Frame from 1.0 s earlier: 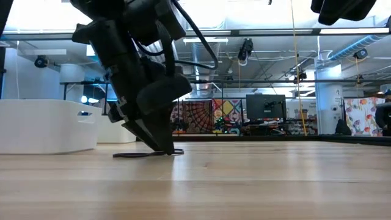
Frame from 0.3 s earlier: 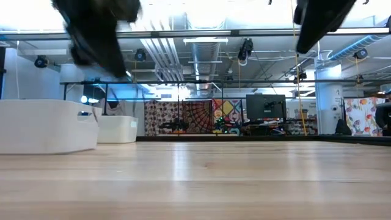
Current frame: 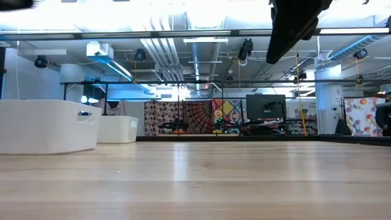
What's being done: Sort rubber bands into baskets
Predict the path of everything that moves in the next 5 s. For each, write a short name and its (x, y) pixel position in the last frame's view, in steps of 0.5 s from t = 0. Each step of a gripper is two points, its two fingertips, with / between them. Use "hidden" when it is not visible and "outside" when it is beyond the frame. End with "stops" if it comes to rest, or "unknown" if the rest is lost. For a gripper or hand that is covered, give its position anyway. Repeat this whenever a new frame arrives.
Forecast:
robot's left gripper: outside outside outside (10, 49)/outside (105, 53)/(105, 44) (116, 19)/(112, 11) (100, 21)/(97, 15) (106, 34)/(103, 30) (105, 33)/(101, 29) (104, 45)/(100, 41) (104, 55)/(99, 51)
robot's right gripper: (274, 67)/(274, 67) (241, 53)/(241, 54) (233, 28)/(233, 29) (197, 5)/(197, 5) outside outside (241, 30)/(241, 30) (260, 43)/(260, 43) (277, 41)/(277, 41) (311, 49)/(310, 49) (319, 37)/(318, 38)

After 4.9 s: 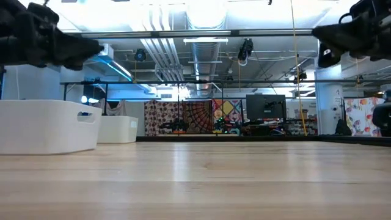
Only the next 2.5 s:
robot's left gripper: (105, 47)/(100, 43) (105, 66)/(101, 62) (106, 75)/(102, 72) (106, 78)/(102, 75) stops
robot's right gripper: (317, 41)/(317, 41) (318, 59)/(317, 59) (315, 65)/(314, 65) stops

